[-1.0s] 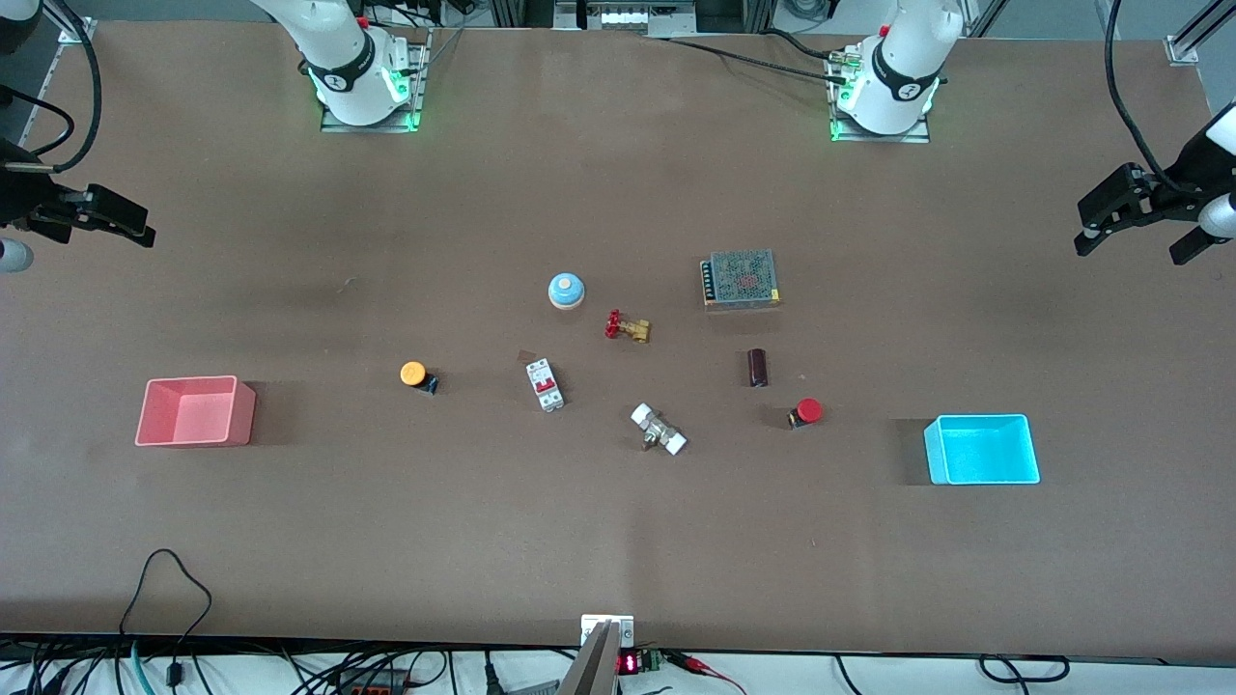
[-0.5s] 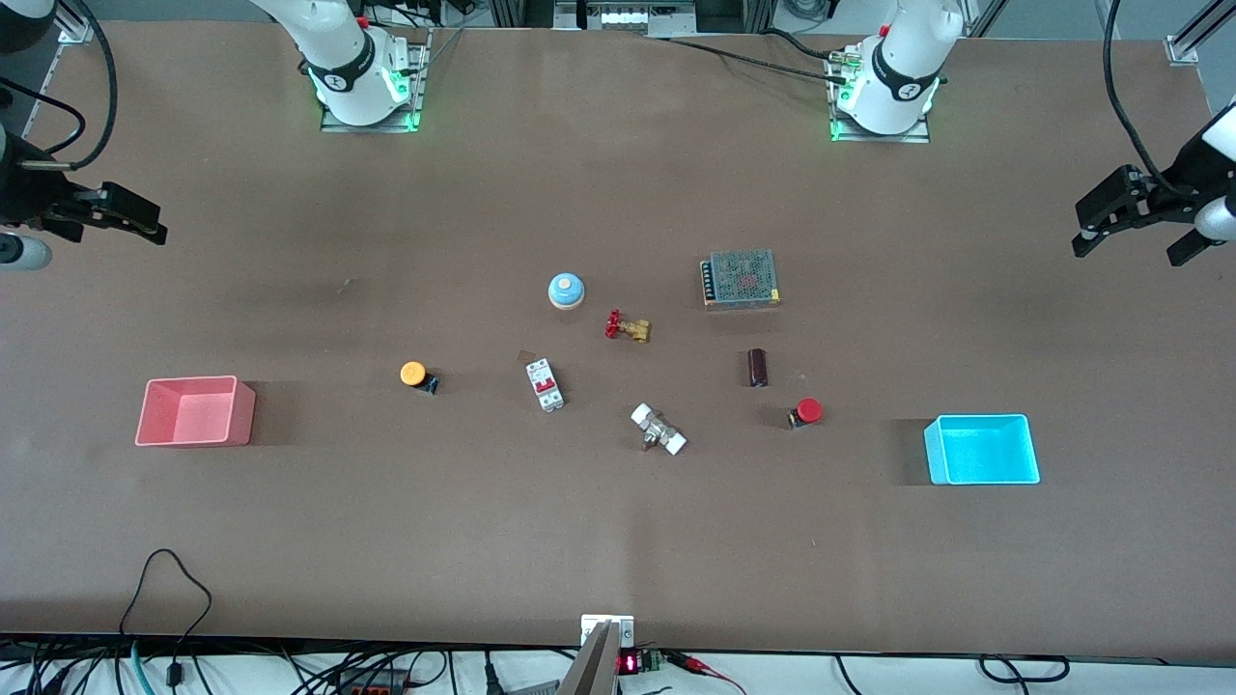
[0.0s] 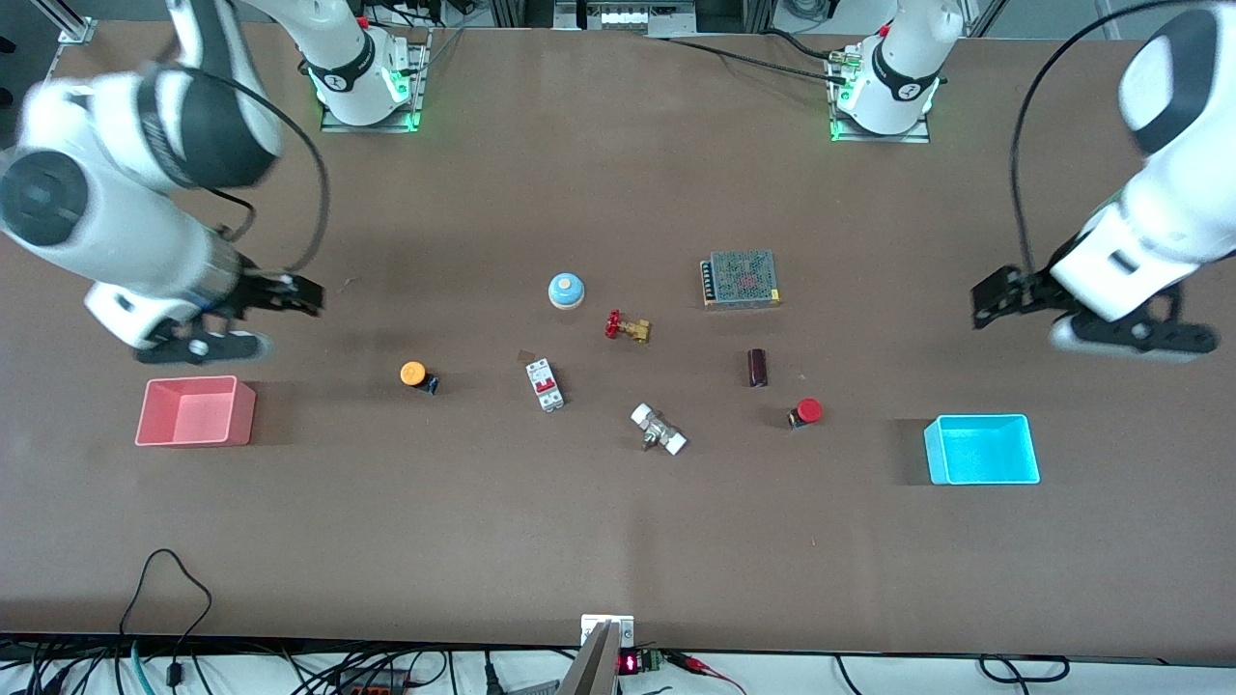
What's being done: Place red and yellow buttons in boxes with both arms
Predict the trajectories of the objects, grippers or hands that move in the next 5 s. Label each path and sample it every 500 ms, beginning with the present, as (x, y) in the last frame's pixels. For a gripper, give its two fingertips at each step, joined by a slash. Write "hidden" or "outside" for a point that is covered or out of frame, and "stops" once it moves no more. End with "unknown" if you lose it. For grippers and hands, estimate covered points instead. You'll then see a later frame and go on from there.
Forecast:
yellow button: (419, 376) (419, 376) (419, 376) (419, 376) (419, 376) (419, 376) (394, 388) (306, 399) (189, 405) stops
red button: (805, 411) (805, 411) (805, 411) (805, 411) (805, 411) (805, 411) (821, 422) (892, 436) (991, 448) (993, 444) (981, 444)
robot's left gripper: (979, 322)/(1054, 329) (867, 380)/(930, 379) (802, 408)/(858, 400) (781, 411)/(833, 402) (785, 412)/(829, 403) (793, 411)/(819, 406) (800, 417)/(824, 411) (880, 438)/(905, 434) (980, 442)/(1007, 442) (984, 437)/(1009, 439) (972, 438)/(997, 439)
robot's right gripper: (242, 313)/(309, 309) (336, 355)/(395, 350) (371, 369)/(426, 365) (379, 376)/(433, 376) (391, 378)/(443, 379) (404, 379)/(433, 380) (400, 384)/(425, 385) (260, 410)/(288, 413) (178, 405)/(206, 404) stops

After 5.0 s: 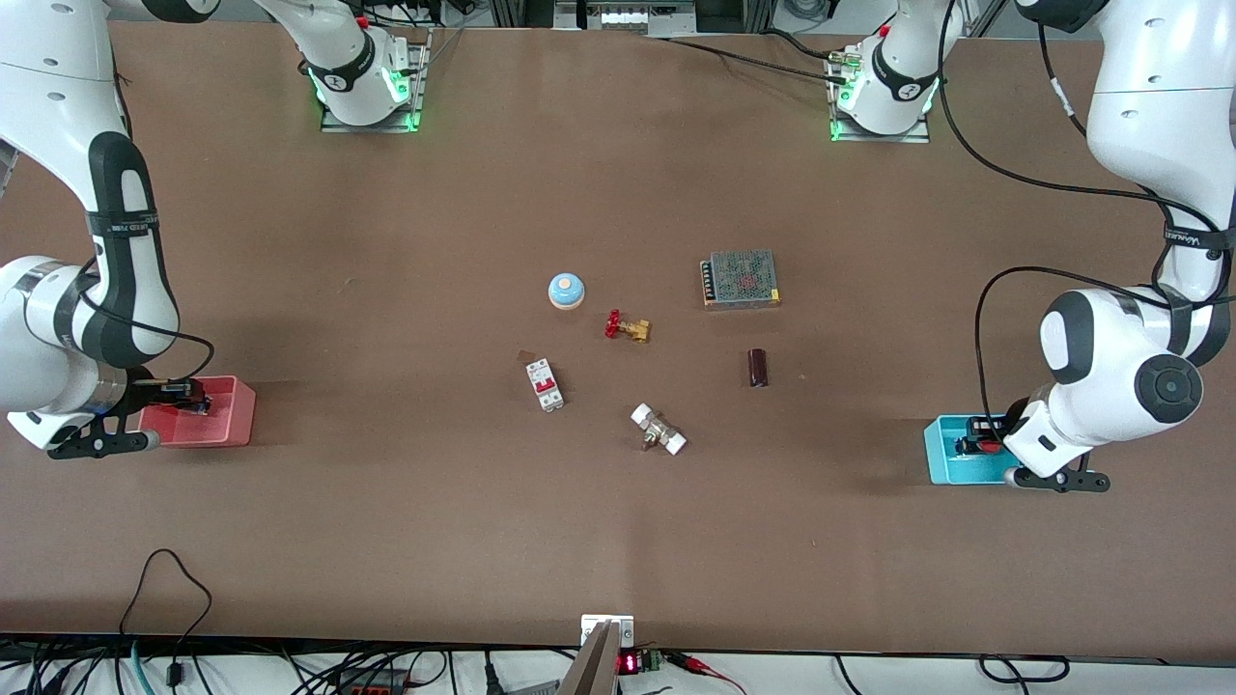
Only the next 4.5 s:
robot's left gripper: (972, 438)/(997, 439) (970, 447)/(1020, 450) (1012, 449)/(1079, 454) (1070, 363)/(1151, 367) (1082, 303)/(1170, 308) (1083, 296)/(1172, 302) (1078, 296)/(1167, 302) (1078, 283)/(1167, 288) (1085, 266)/(1171, 269) (1084, 261)/(1170, 262)
robot's right gripper: (172, 400)/(198, 398) (175, 406)/(201, 404) (185, 409)/(211, 407) (152, 425)/(205, 421) (135, 409)/(196, 402) (183, 355)/(250, 348) (115, 295)/(185, 291) (100, 293)/(171, 290) (66, 278)/(143, 278) (58, 263)/(134, 265)

